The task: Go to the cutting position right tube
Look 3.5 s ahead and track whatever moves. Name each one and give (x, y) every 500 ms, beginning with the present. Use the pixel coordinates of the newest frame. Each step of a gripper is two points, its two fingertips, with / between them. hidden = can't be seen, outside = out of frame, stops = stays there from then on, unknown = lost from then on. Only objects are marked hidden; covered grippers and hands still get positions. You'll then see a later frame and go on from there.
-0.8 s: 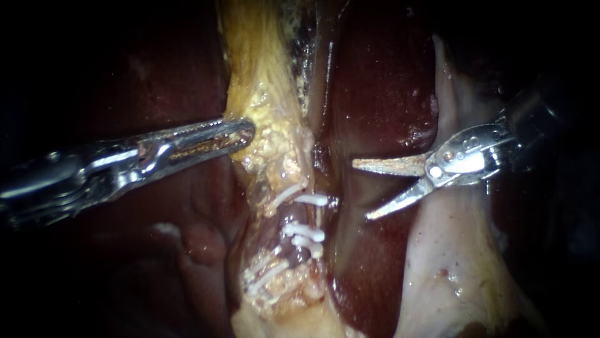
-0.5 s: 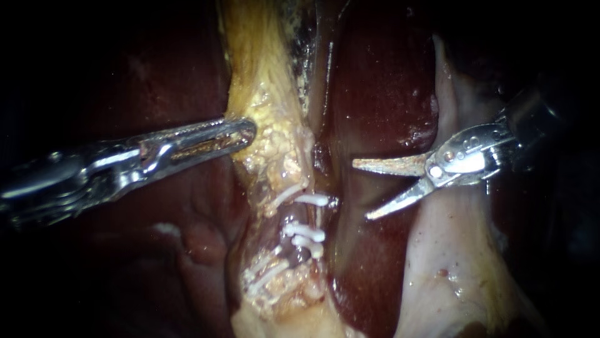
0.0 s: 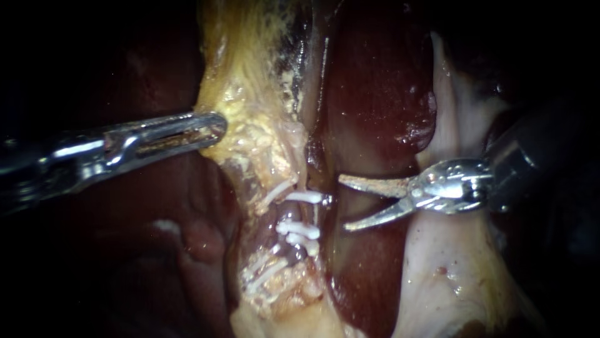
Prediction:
yellowish gallbladder: (251, 91) (227, 90) (217, 90) stops
thin tube with white clips: (303, 216) (288, 217) (283, 218) (281, 218) stops
left gripper: (225, 120)/(223, 131) (182, 115)/(180, 128) (170, 112)/(169, 125) stops
right gripper: (338, 178)/(345, 227) (315, 202)/(317, 243) (293, 209)/(298, 246) (283, 209)/(279, 242) (269, 210)/(264, 243) (252, 216)/(254, 246) (244, 222)/(248, 243) (244, 223)/(247, 240)

